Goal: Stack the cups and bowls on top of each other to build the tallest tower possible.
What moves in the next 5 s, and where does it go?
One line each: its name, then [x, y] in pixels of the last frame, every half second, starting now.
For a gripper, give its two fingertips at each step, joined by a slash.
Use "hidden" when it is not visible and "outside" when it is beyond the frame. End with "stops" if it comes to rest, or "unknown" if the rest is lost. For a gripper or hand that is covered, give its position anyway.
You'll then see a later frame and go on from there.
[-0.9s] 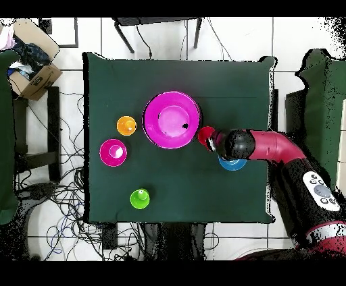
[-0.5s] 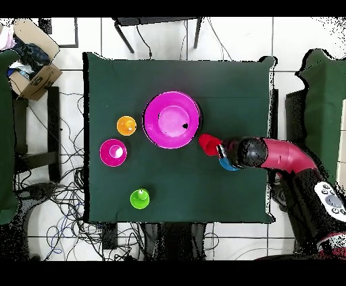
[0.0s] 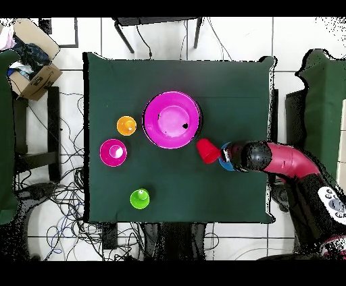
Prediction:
red plastic cup: [208, 151] [202, 158] [201, 161] [205, 160] stops
small blue bowl: [232, 156] [232, 156] [232, 156] [231, 154] [228, 152] stops
gripper: [223, 152]/[233, 149] [222, 153]/[231, 150] [222, 153]/[231, 150] [220, 155]/[229, 152] [216, 158]/[226, 155] [216, 159]/[225, 156] [217, 159]/[226, 156] [218, 158]/[227, 155] [218, 158]/[227, 155] [220, 157]/[230, 154] [224, 154]/[233, 151]

